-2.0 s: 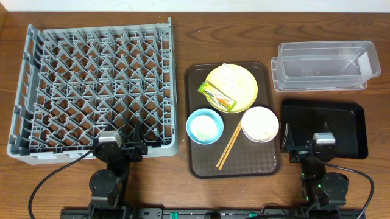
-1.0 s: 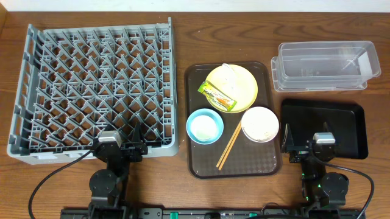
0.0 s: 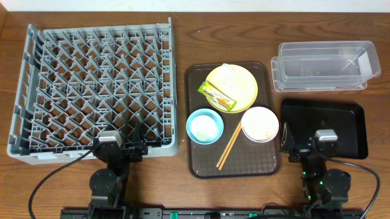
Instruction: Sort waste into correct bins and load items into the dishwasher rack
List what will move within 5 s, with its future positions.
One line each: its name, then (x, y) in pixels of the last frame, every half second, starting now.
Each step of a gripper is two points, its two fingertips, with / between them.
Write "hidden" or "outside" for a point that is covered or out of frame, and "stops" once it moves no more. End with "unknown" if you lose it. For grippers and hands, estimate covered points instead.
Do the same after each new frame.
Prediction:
green-yellow snack wrapper: (217, 96) (217, 96) (217, 96) (217, 96) (217, 96) (218, 96) (219, 96) (234, 79) (272, 75) (310, 70) hidden
robot's left gripper: (111, 126)/(138, 124) (109, 121)/(137, 118) (108, 116)/(137, 113) stops
robot's right gripper: (287, 123)/(321, 122) (281, 98)/(313, 93) (257, 90)/(285, 77) (231, 84)/(248, 70) (211, 92)/(222, 80) (207, 99)/(214, 90) (213, 96)/(213, 96) (233, 63)/(233, 63) (315, 46)/(315, 46) (321, 47)/(323, 50) (295, 38)/(303, 42)

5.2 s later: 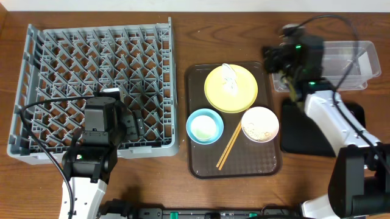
crumpled white napkin: (229, 78) (229, 77) (229, 75) (271, 52) (313, 30) hidden (313, 71) stops
robot's right gripper: (259, 50)/(269, 50) (224, 72)/(240, 67) (230, 81)/(235, 79) (240, 63)/(240, 63) (314, 43)/(315, 43) (313, 43)/(327, 51) (277, 67)/(292, 68) (241, 118)/(251, 115) (243, 128)/(252, 127) (241, 135)/(247, 134) (245, 134)/(245, 134)

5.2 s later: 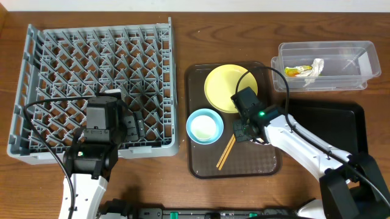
pale pink bowl: (261, 127) (261, 127) (261, 128) (261, 126) (261, 126) (261, 126) (261, 127) (268, 117) (287, 115) (299, 117) (305, 115)
wooden chopstick: (231, 140) (231, 140) (231, 140) (228, 136) (225, 134) stops
robot's right gripper: (245, 131)/(245, 131) (241, 134)/(250, 133) (238, 128)/(246, 127) (242, 128)/(242, 128) (241, 128)/(244, 127) (241, 128)/(244, 127) (243, 128)/(243, 128) (242, 117)/(242, 117) (279, 107)/(279, 107) (299, 111)/(299, 111) (324, 103)/(324, 103)

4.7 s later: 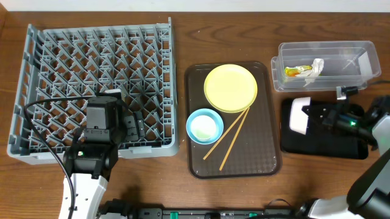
pale pink bowl: (300, 116) (308, 115) (317, 114) (320, 112) (321, 110) (325, 112) (326, 112) (325, 112) (325, 111) (317, 107) (283, 85)
robot's right gripper: (304, 109)/(304, 109) (337, 104)/(337, 104) (329, 106)/(329, 106) (331, 104)/(331, 104) (332, 103)/(332, 103) (339, 103)/(339, 103) (341, 103)/(341, 103) (339, 104)/(339, 104) (337, 103)/(337, 103) (329, 99)/(329, 99) (290, 83)/(290, 83)

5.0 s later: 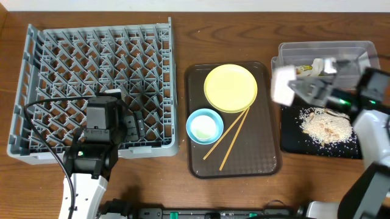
pale pink bowl: (283, 85) (249, 78) (238, 85) stops
white cup: (204, 127) (204, 127) (204, 127) (204, 127) (204, 127) (206, 121) (210, 107) (212, 88) (202, 89) stops
robot's left gripper: (111, 120)/(139, 116) (111, 120)/(139, 116) (111, 120)/(139, 116) (111, 120)/(139, 116) (111, 120)/(139, 116) (111, 120)/(139, 116) (111, 120)/(139, 116) (151, 92)/(171, 89) (193, 88)/(199, 85) (202, 89)/(205, 86) (204, 89)/(207, 86)
robot's right gripper: (290, 83)/(290, 83) (240, 82)/(240, 82) (225, 92)/(229, 91) (218, 100)/(224, 97) (209, 125)/(215, 122) (213, 128)/(214, 128) (222, 100)/(222, 100) (218, 85)/(218, 85) (209, 82)/(209, 82) stops

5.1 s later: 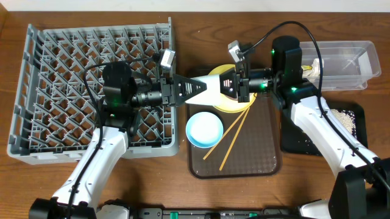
white cup: (204, 90) (202, 92) (197, 89) (192, 86) (164, 86) (129, 99) (118, 113) (121, 118) (120, 116) (122, 118) (123, 120)
robot's left gripper: (204, 89)/(207, 86) (205, 90)/(207, 87) (209, 91)/(212, 91) (194, 83)/(198, 83) (157, 84)/(168, 80) (103, 98)/(122, 91) (104, 115)/(123, 107) (109, 119)/(127, 111) (105, 117)/(125, 108) (107, 121)/(128, 112) (106, 121)/(129, 111)
robot's right gripper: (206, 85)/(206, 85) (205, 86)/(205, 86) (197, 91)/(198, 88) (221, 79)/(222, 76) (235, 82)/(238, 81) (246, 95)/(251, 94) (252, 99)/(258, 97) (246, 100)/(264, 96) stops

